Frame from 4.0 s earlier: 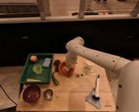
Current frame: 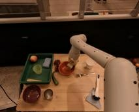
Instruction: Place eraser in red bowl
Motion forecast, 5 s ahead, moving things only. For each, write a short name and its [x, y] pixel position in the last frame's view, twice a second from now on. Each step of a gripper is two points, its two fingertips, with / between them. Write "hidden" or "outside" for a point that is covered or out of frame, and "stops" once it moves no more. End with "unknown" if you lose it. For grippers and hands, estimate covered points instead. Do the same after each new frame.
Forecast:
white and black eraser: [71, 65] [72, 65] [72, 65] [71, 65] [69, 65] [68, 66] [66, 66] [67, 68] stops
robot's right gripper: [72, 64]/[71, 64] [72, 64]/[71, 63] [72, 64]/[72, 63] [71, 64]/[70, 64] [69, 65]/[68, 65] [71, 67]/[64, 64] [73, 68]/[61, 63] [72, 68]/[60, 64] [73, 68]/[60, 63] [73, 67]/[61, 61] [73, 67]/[61, 61]

